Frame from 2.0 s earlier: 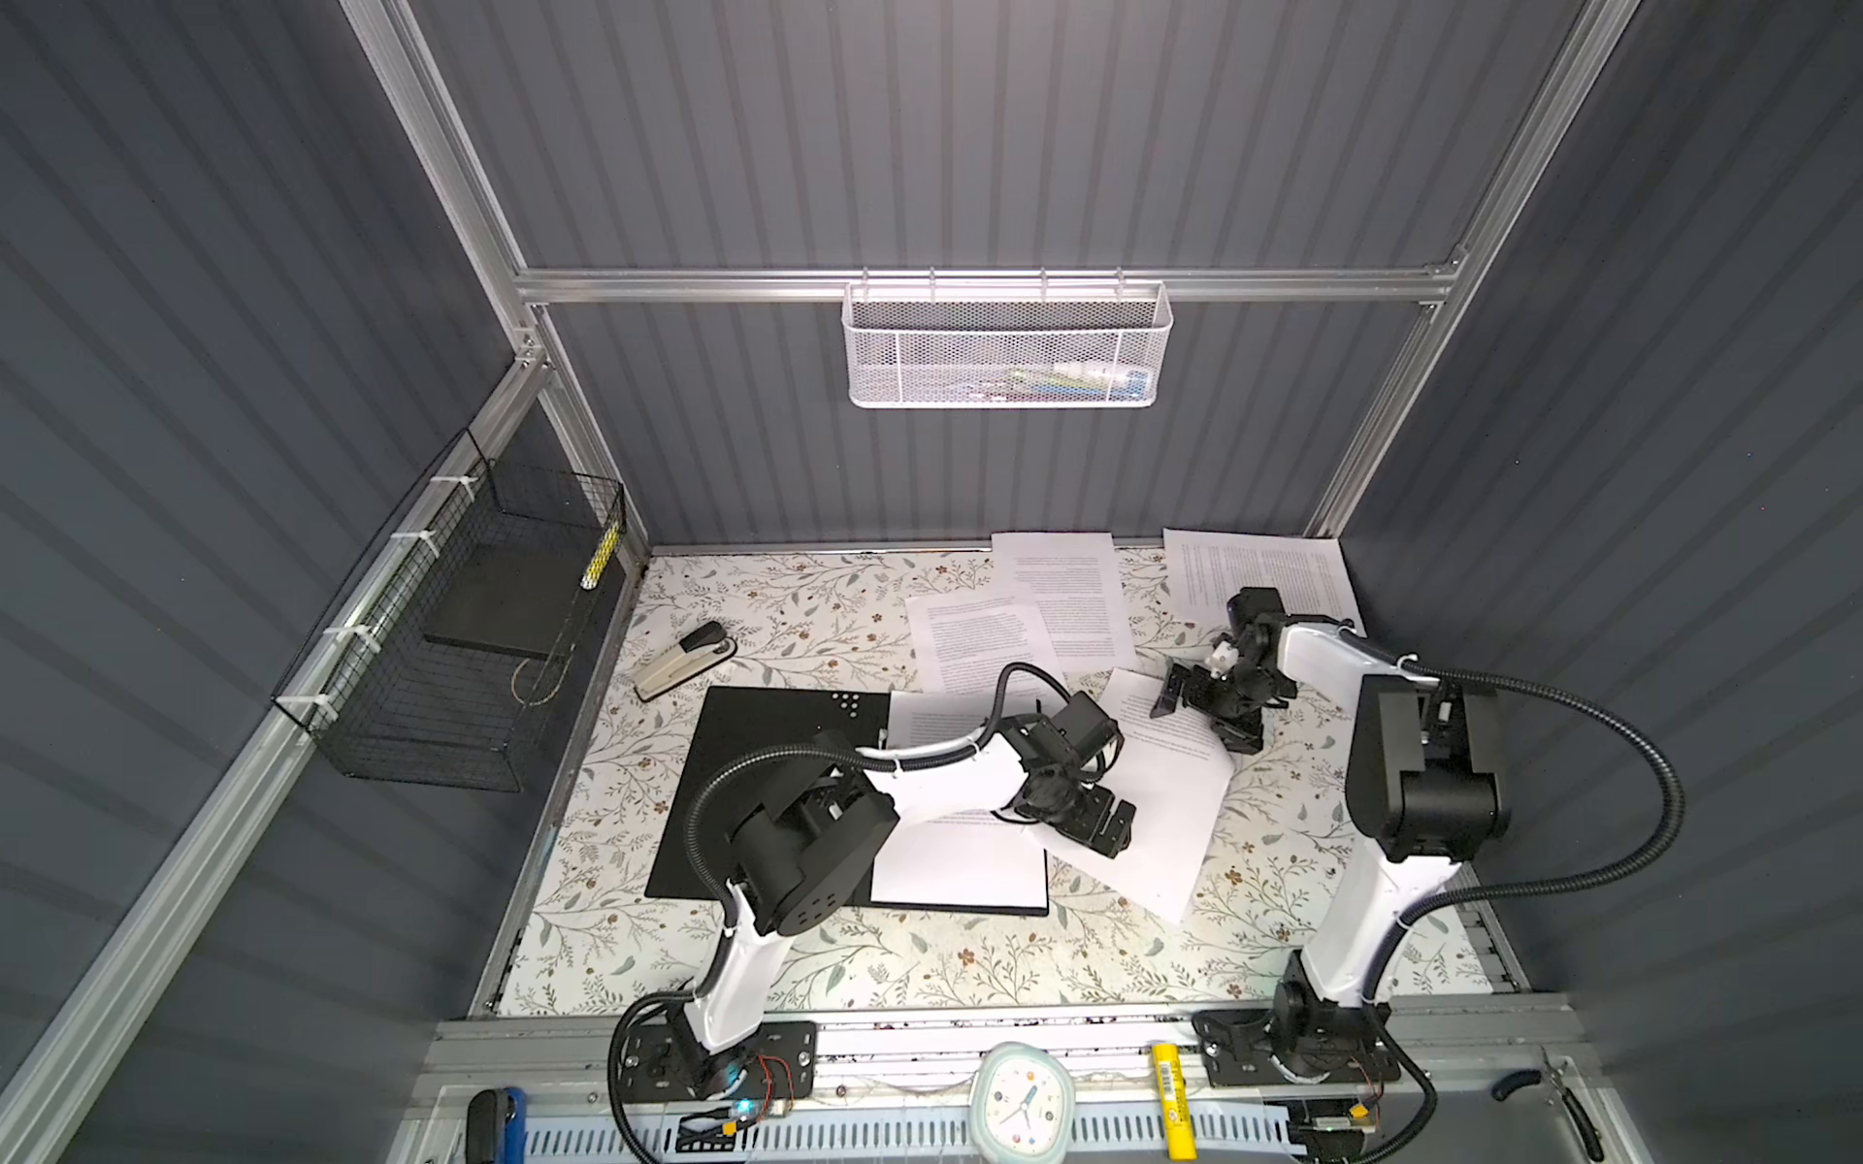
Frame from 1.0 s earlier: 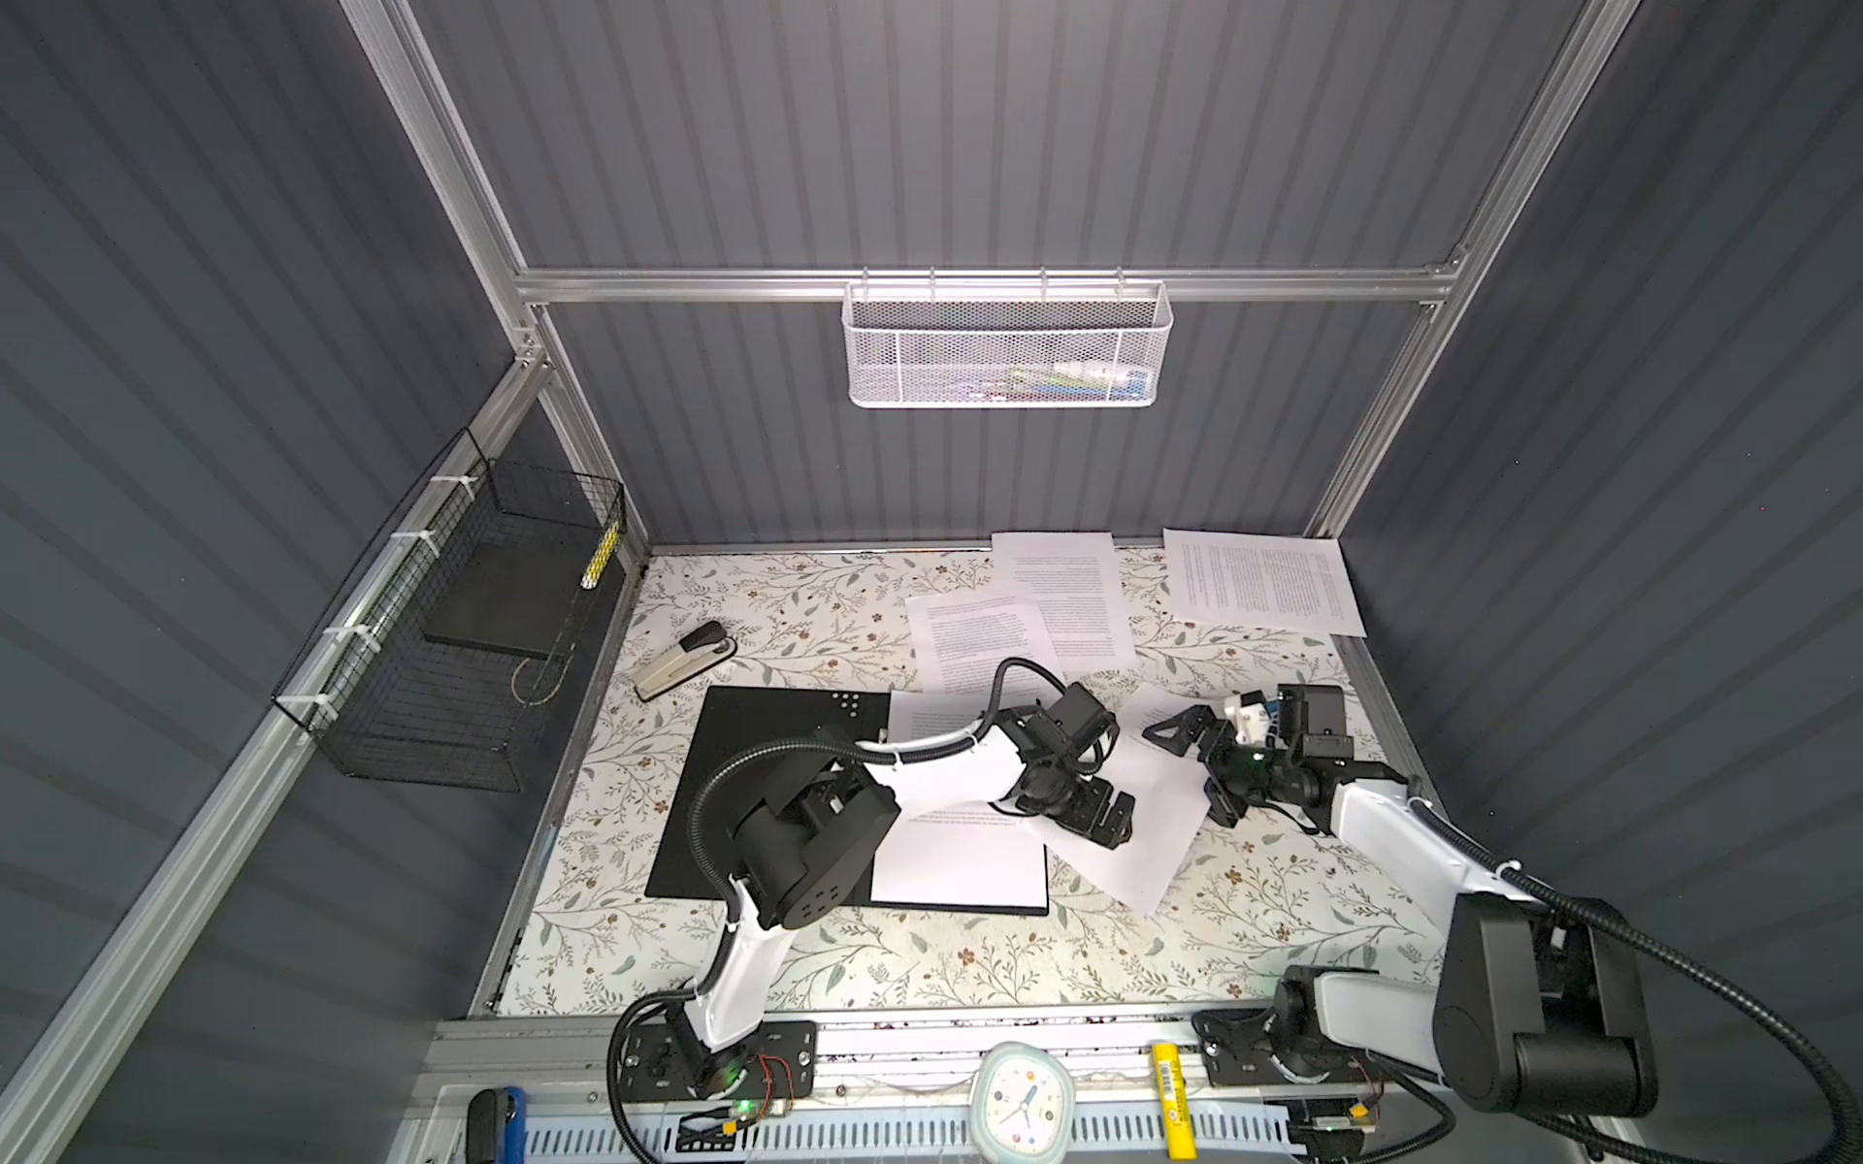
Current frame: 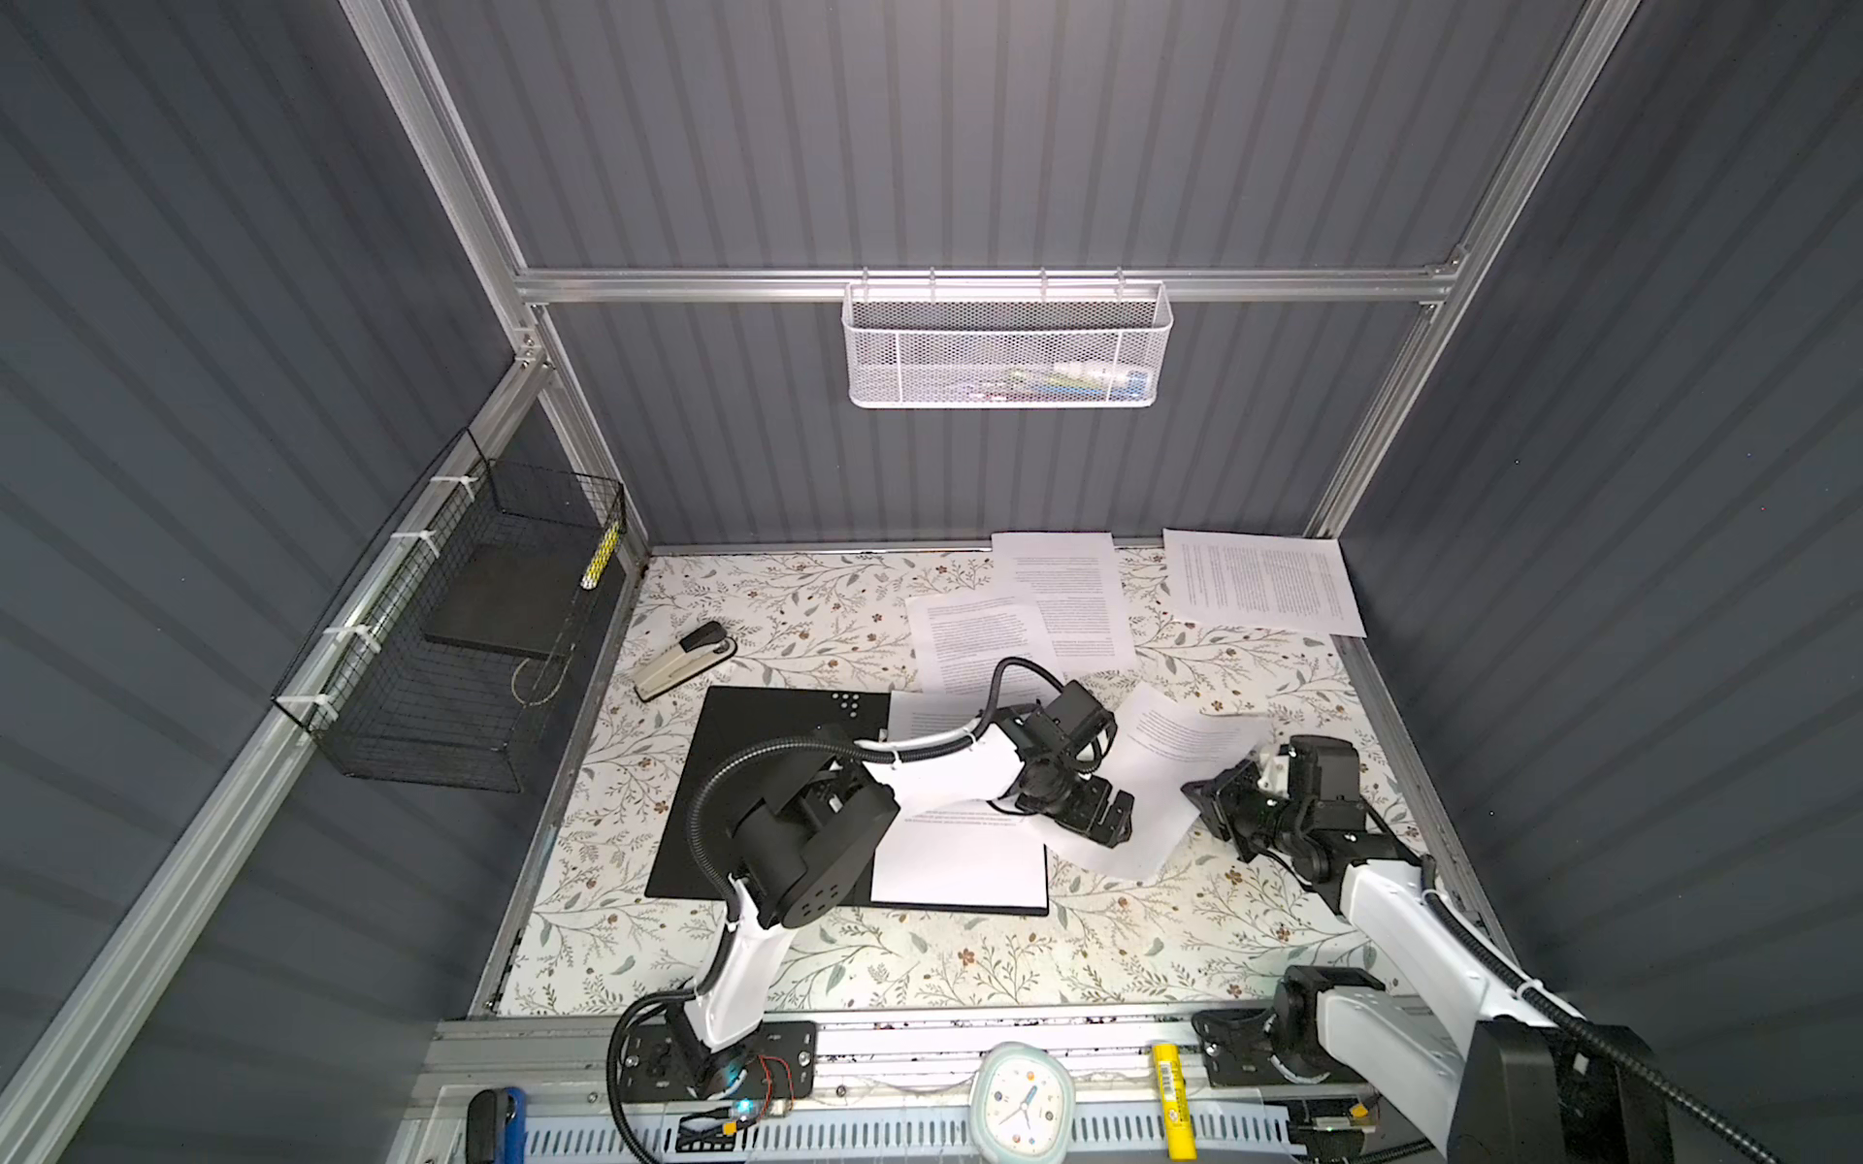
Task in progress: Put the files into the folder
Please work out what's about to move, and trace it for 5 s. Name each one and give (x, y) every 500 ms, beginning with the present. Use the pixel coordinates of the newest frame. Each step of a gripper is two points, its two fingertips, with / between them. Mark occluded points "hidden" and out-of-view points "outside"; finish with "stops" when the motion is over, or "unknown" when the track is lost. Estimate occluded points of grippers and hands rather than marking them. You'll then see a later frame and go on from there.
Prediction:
printed paper sheet: (1153, 783) (1140, 763) (1049, 692) (996, 750) (975, 786) stops
robot's left gripper: (1063, 810)/(1125, 834) (1082, 763)/(1142, 781) (895, 665)/(976, 689) (842, 730)/(918, 768) (870, 756)/(937, 803) (883, 766)/(947, 815) stops
robot's right gripper: (1187, 783)/(1189, 787) (1196, 754)/(1196, 754) (1050, 654)/(1050, 654) (1030, 714)/(1030, 714) (1022, 778)/(1023, 778) (1013, 780)/(1013, 780) (1009, 780)/(1009, 780) (1005, 778)/(1005, 778) (1002, 781)/(1002, 781) (1000, 781)/(1001, 781) (994, 763)/(1019, 769)

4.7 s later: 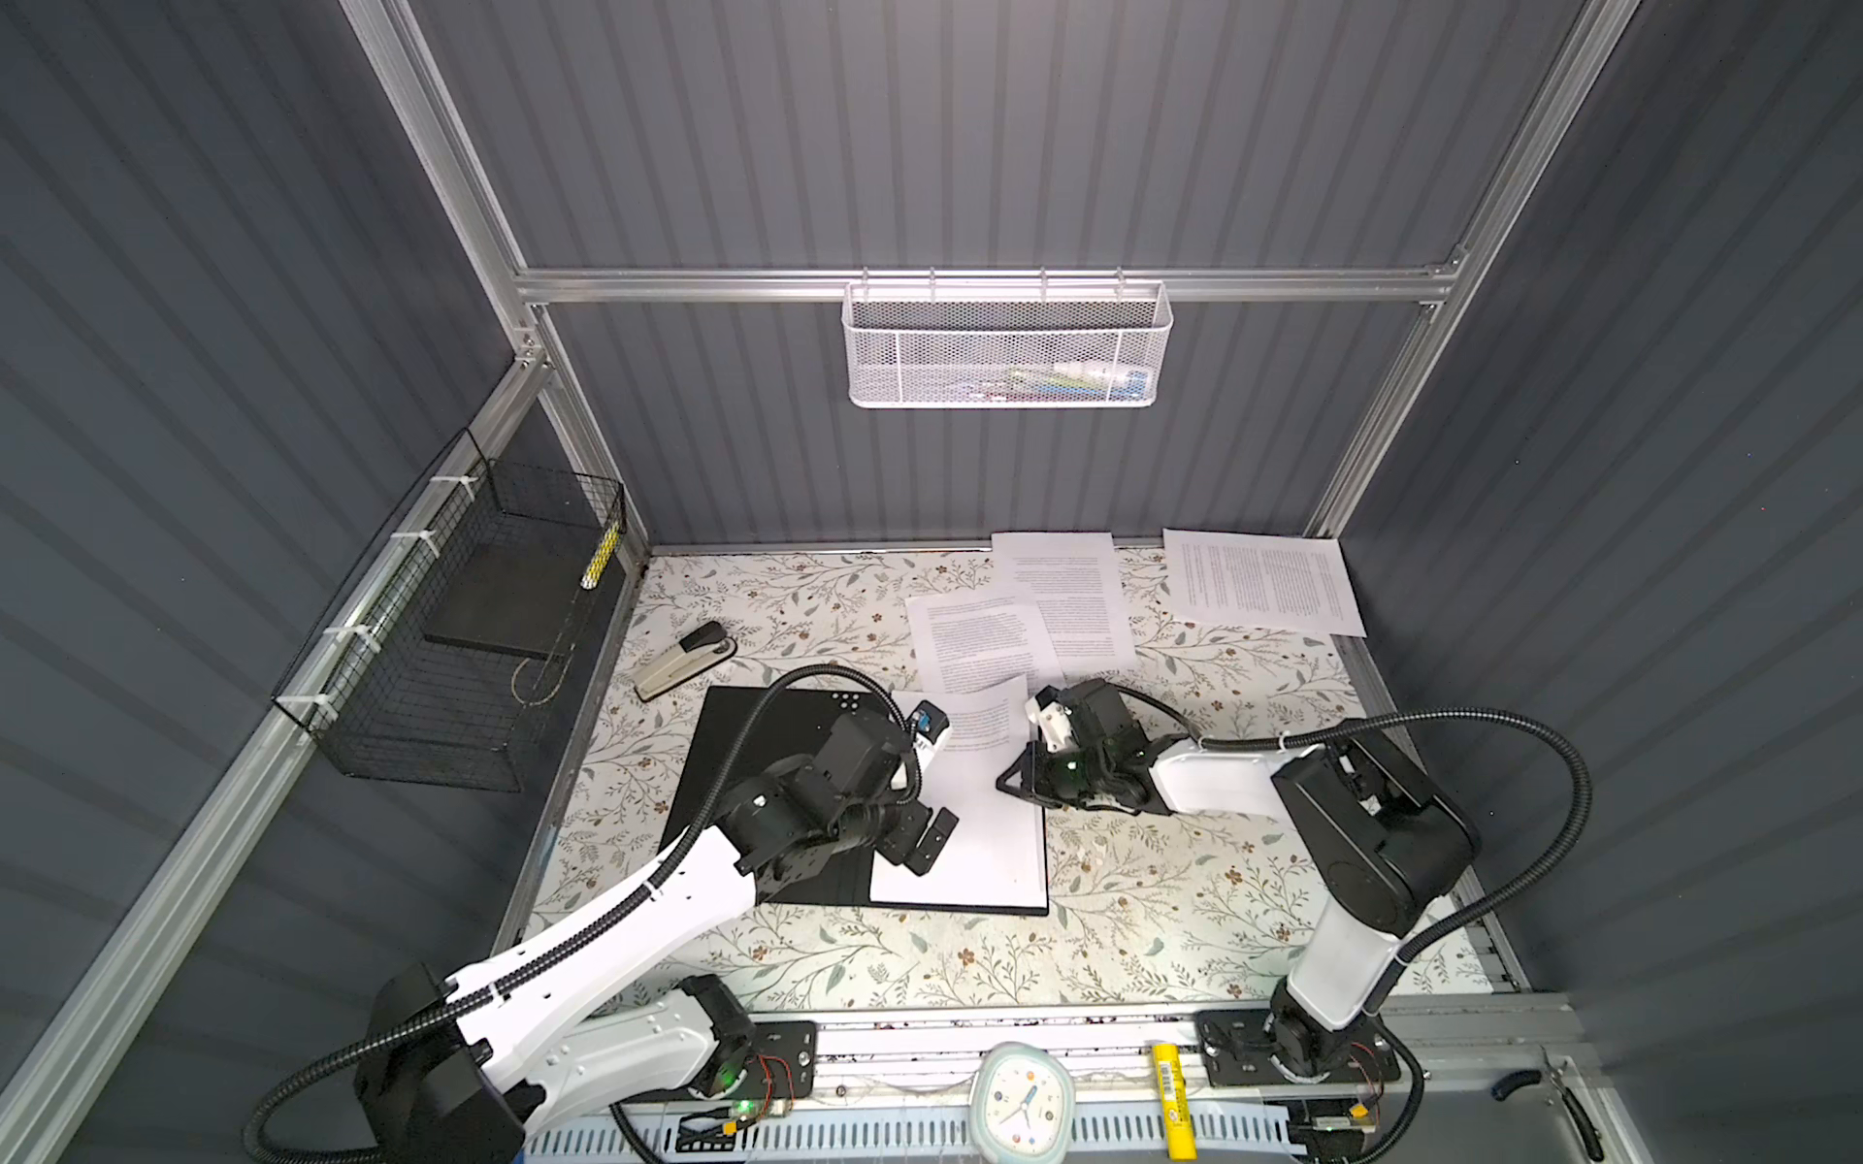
printed paper sheet: (990, 663) (990, 663) (990, 663) (1002, 665) (1067, 694) (1179, 762) (1193, 762) (1190, 764) (1186, 768) (1176, 757) (1171, 743)
robot's left gripper: (891, 774)/(954, 824) (892, 775)/(955, 825) (892, 775)/(955, 825) (893, 775)/(955, 825) (893, 775)/(955, 825) (940, 752)/(1003, 798) (1093, 764)/(1152, 805) (1106, 767)/(1168, 796) stops
robot's right gripper: (998, 779)/(1003, 781) (1012, 764)/(1049, 772) (1026, 668)/(1080, 684) (1008, 681)/(1060, 699) (1068, 714)/(1122, 744) (1158, 791)/(1207, 839) (1248, 720)/(1295, 775) (1268, 702)/(1315, 755) (1259, 695)/(1305, 745) (1225, 682)/(1268, 729) (1179, 706)/(1211, 754)

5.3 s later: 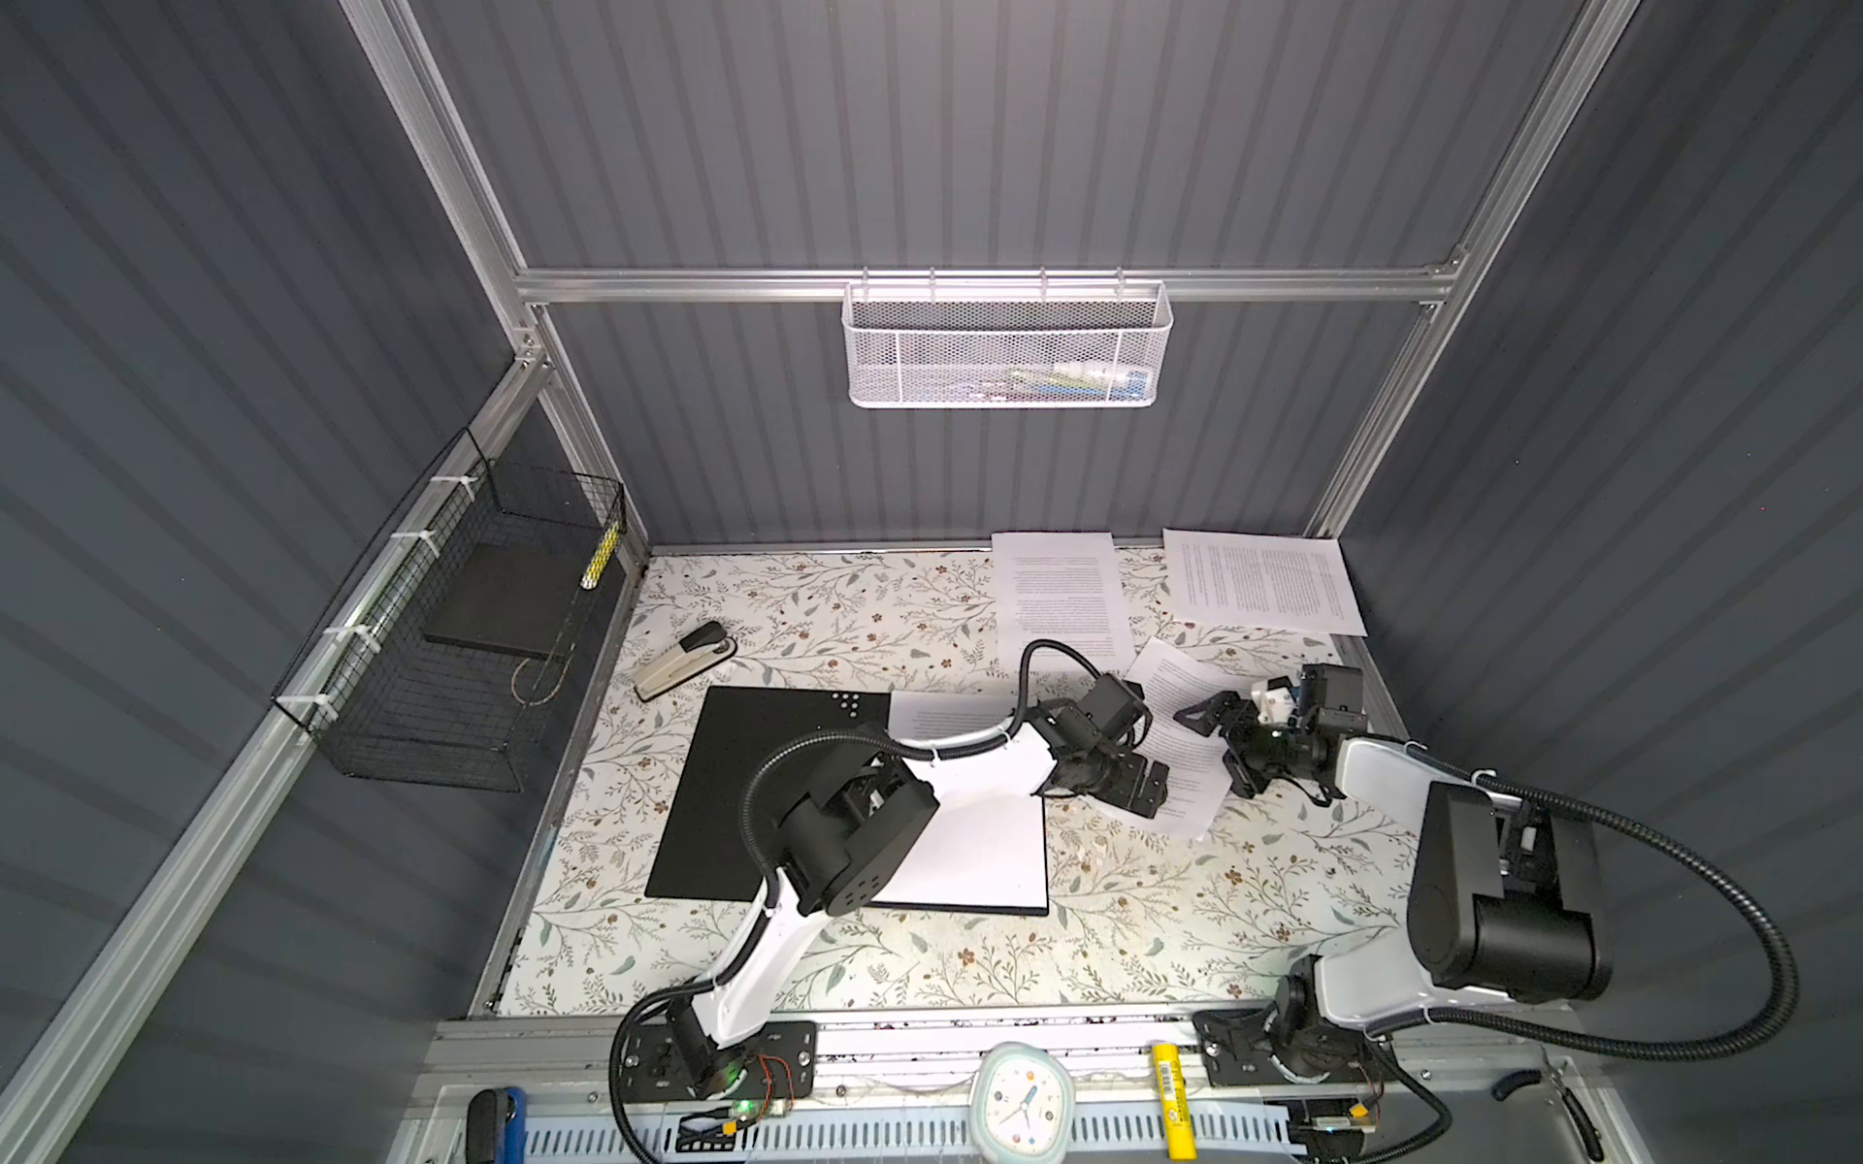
printed paper sheet: (1173, 739) (1188, 736) (1191, 736) (1223, 716) (1036, 669) (1001, 777) (978, 780) (967, 789) stops
robot's left gripper: (1101, 778)/(1165, 800) (1101, 778)/(1165, 800) (1104, 785)/(1167, 809) (1025, 674)/(1097, 720) (869, 715)/(948, 756) (878, 739)/(948, 788) (894, 746)/(961, 798) (898, 754)/(963, 808) stops
robot's right gripper: (1182, 714)/(1207, 753) (1215, 742)/(1221, 753) (1230, 745)/(1230, 745) (1229, 682)/(1229, 682) (1030, 662)/(1030, 662) (1060, 766)/(1060, 766) (1038, 765)/(1038, 765) (1018, 776)/(1018, 776) (1009, 779)/(1009, 779) stops

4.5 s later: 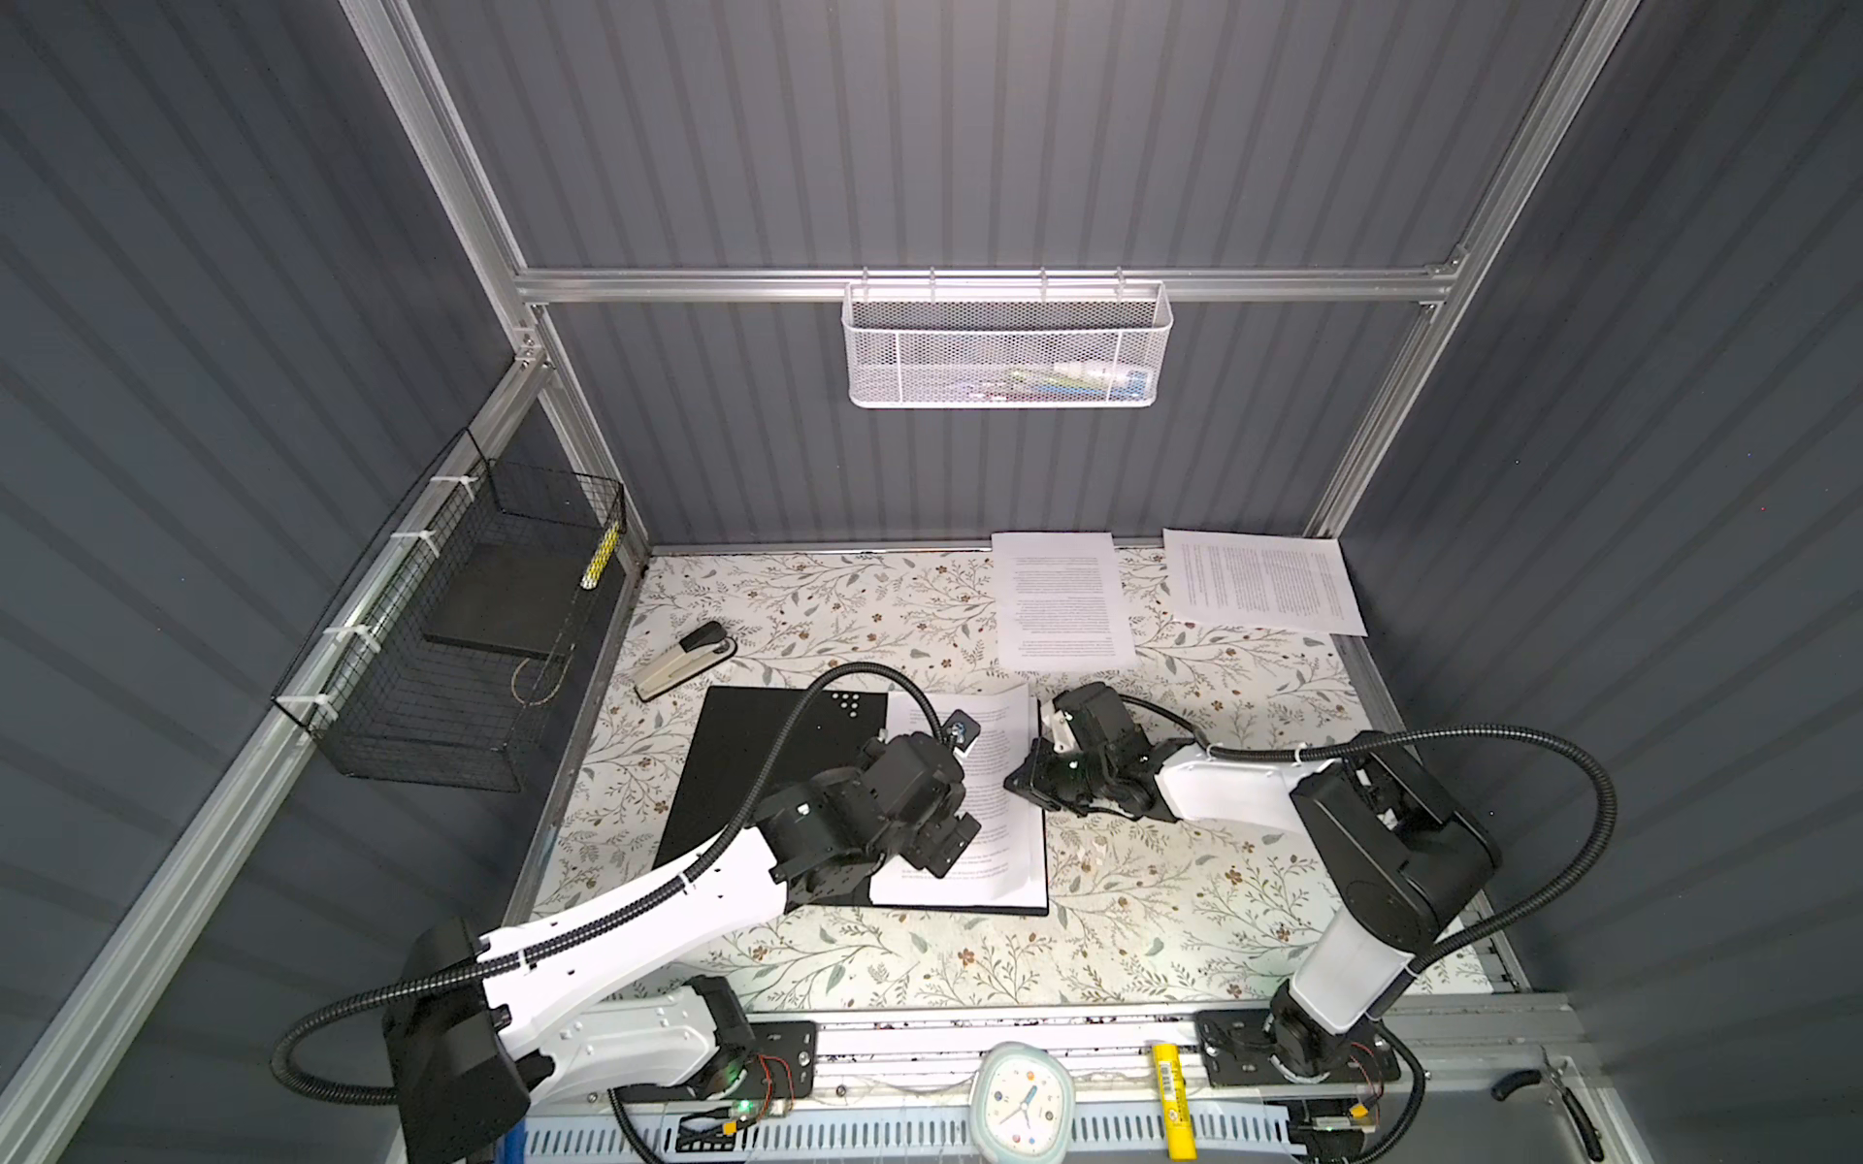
printed paper sheet: (1059, 602) (1059, 602) (1059, 602) (1059, 602) (1059, 602) (1061, 604) (1165, 682) (1208, 741) (1211, 748) (1181, 762) (1187, 756)
robot's left gripper: (900, 764)/(964, 819) (903, 767)/(966, 822) (904, 768)/(967, 823) (904, 768)/(967, 824) (905, 769)/(968, 825) (904, 765)/(968, 820) (895, 739)/(965, 792) (963, 755)/(1029, 804) (1031, 772)/(1097, 812) (1068, 759)/(1136, 791) (1133, 799)/(1200, 836)
robot's right gripper: (1006, 779)/(1006, 779) (998, 775)/(1004, 778) (993, 758)/(1042, 783) (1056, 653)/(1107, 682) (1050, 601)/(1094, 633) (1046, 611)/(1087, 648) (1128, 679)/(1159, 729) (1186, 727)/(1220, 780) (1203, 747)/(1242, 801) (1134, 763)/(1170, 815) (1204, 649)/(1243, 697)

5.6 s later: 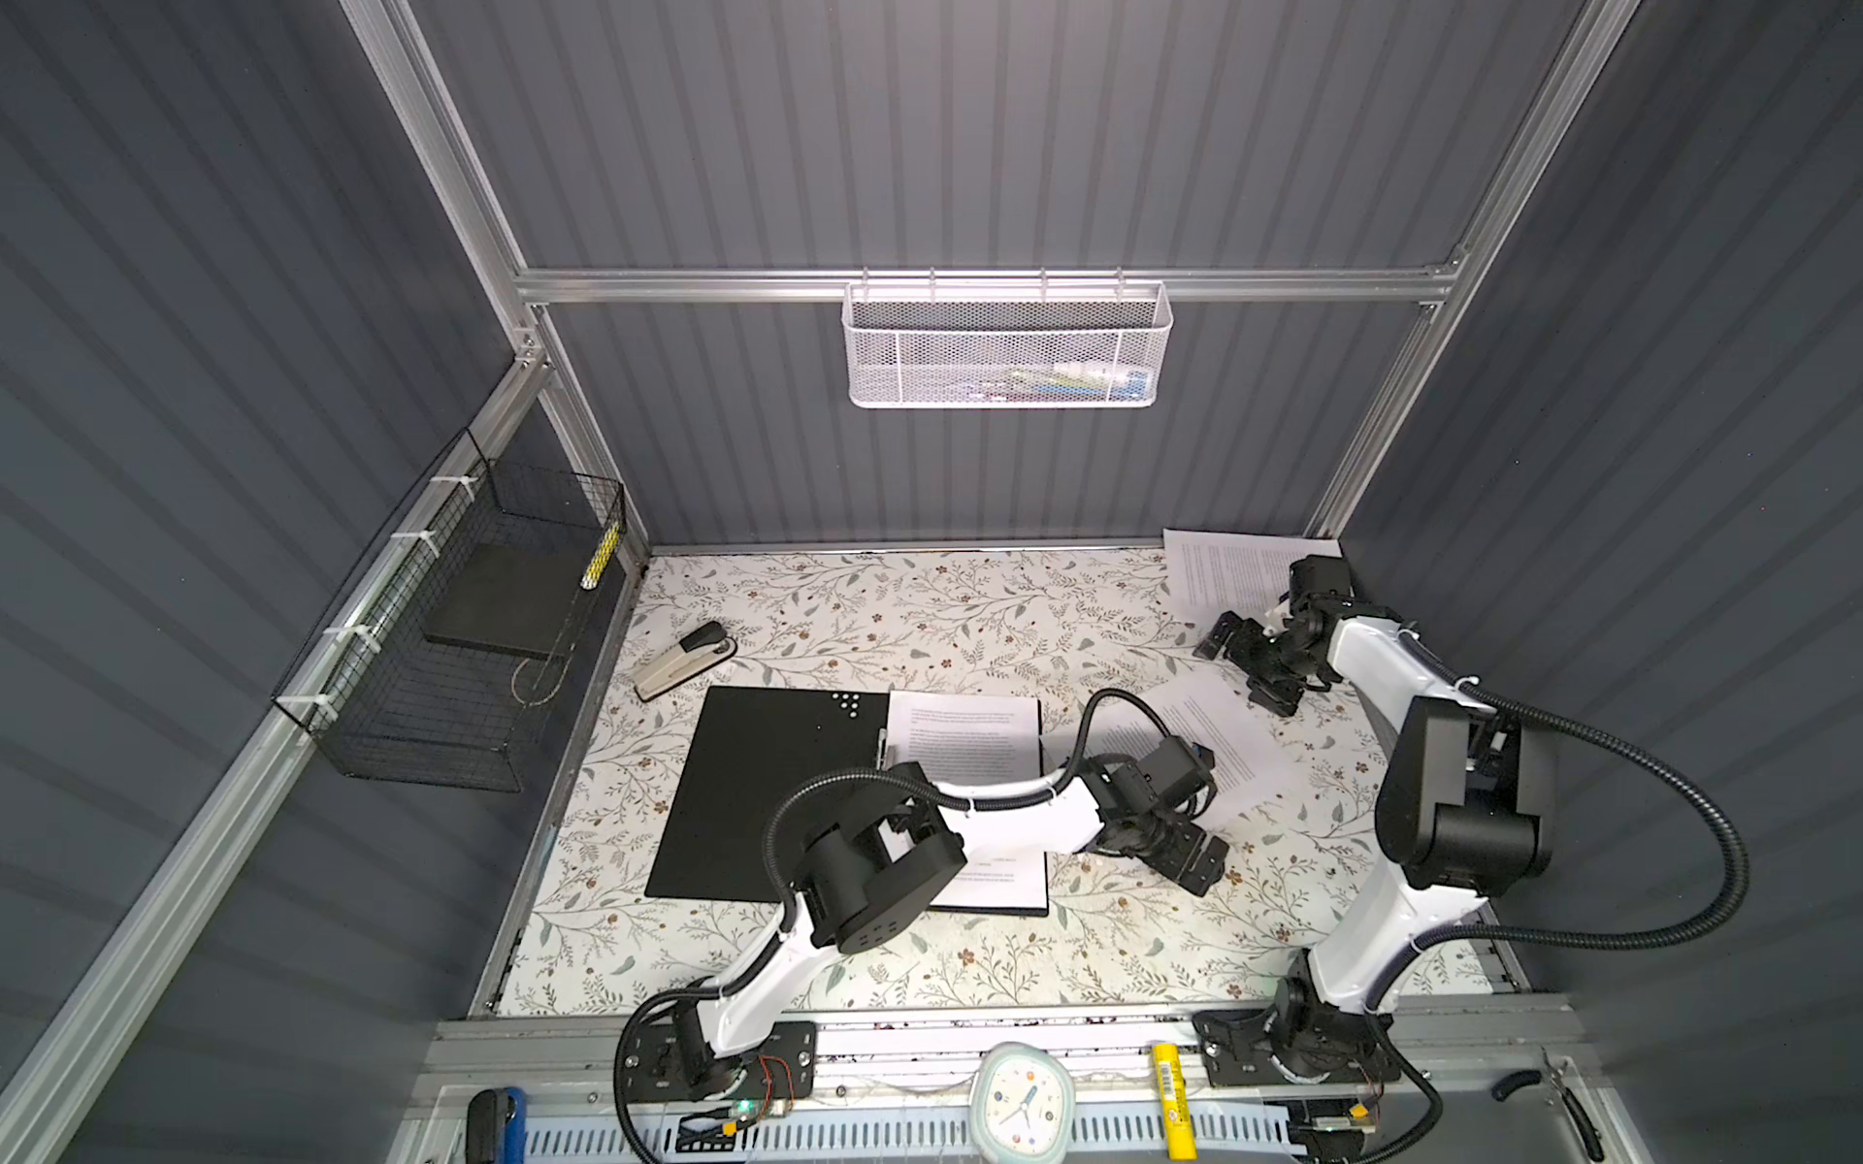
printed paper sheet: (1193, 754) (1156, 768) (1141, 762) (1141, 762) (1143, 765) (1151, 770) (1159, 777) (1123, 781) (1121, 787) (1118, 789) (1106, 791)
robot's left gripper: (1155, 837)/(1220, 876) (1072, 810)/(1133, 846) (1055, 804)/(1115, 844) (1089, 799)/(1151, 835) (1094, 802)/(1161, 831) (1084, 799)/(1150, 824) (1067, 746)/(1129, 768) (1080, 719)/(1139, 743) (1110, 797)/(1177, 828) (1120, 863)/(1187, 899) (1087, 864)/(1153, 900)
robot's right gripper: (1202, 649)/(1252, 688) (1197, 651)/(1250, 686) (1180, 674)/(1236, 703) (1152, 650)/(1197, 686) (1157, 665)/(1201, 706) (1183, 699)/(1225, 747) (1183, 744)/(1220, 798) (1148, 771)/(1185, 822) (1178, 670)/(1226, 710) (1159, 656)/(1212, 684) (1128, 656)/(1179, 681)

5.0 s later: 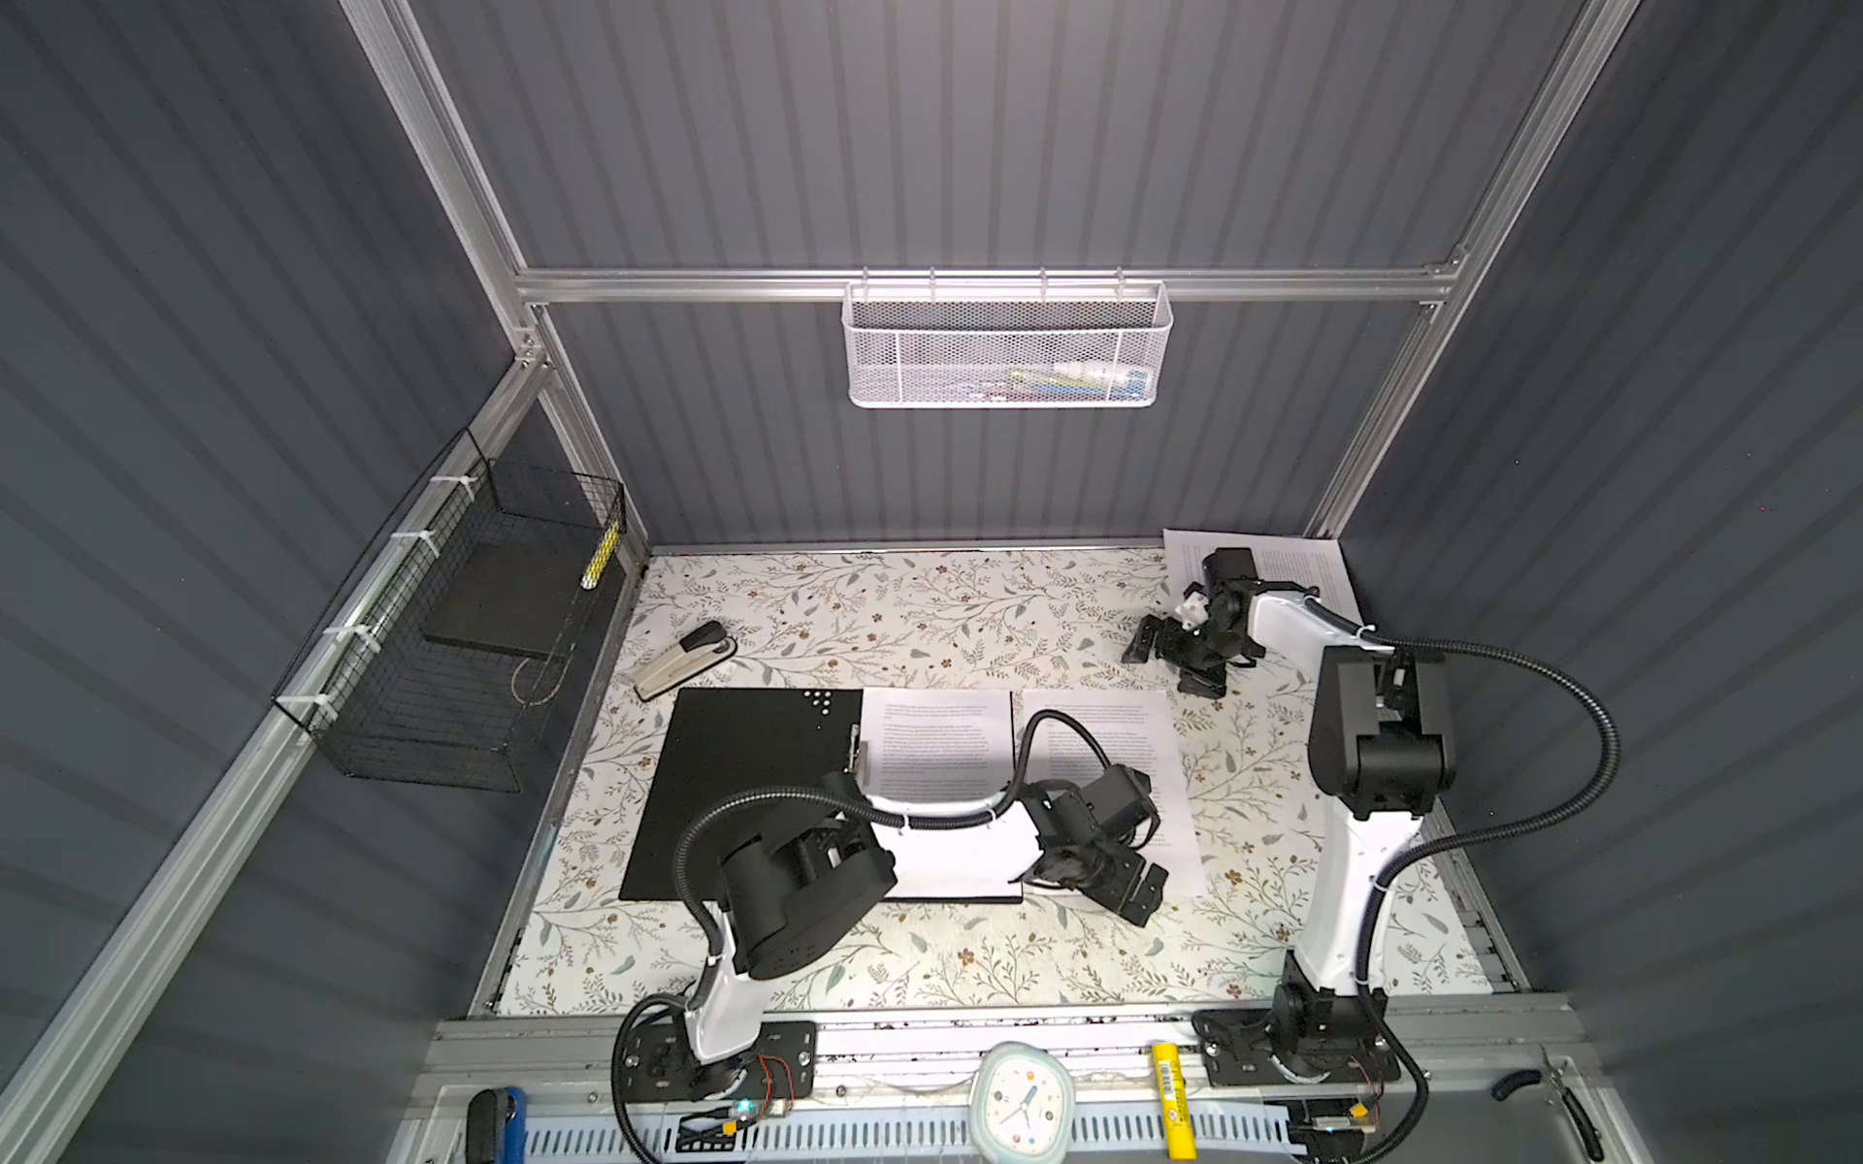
printed paper sheet: (1106, 792) (1101, 786) (1097, 781) (1095, 777) (1098, 770) (1104, 745) (1058, 723) (974, 723) (947, 772) (934, 775) (931, 783)
robot's left gripper: (1088, 865)/(1155, 901) (1079, 858)/(1145, 894) (1076, 852)/(1141, 887) (1075, 852)/(1141, 887) (1070, 849)/(1135, 885) (1018, 721)/(1091, 763) (854, 727)/(934, 765) (829, 730)/(910, 767) (848, 743)/(924, 786) (848, 766)/(923, 810) (855, 771)/(927, 817)
robot's right gripper: (1130, 655)/(1180, 681) (1111, 671)/(1162, 693) (1109, 701)/(1150, 735) (1117, 732)/(1158, 765) (1134, 746)/(1144, 754) (1168, 713)/(1168, 713) (1015, 661)/(1015, 661) (1032, 730)/(1032, 730) (1002, 752)/(1002, 752) (988, 752)/(988, 752) (982, 759)/(982, 759)

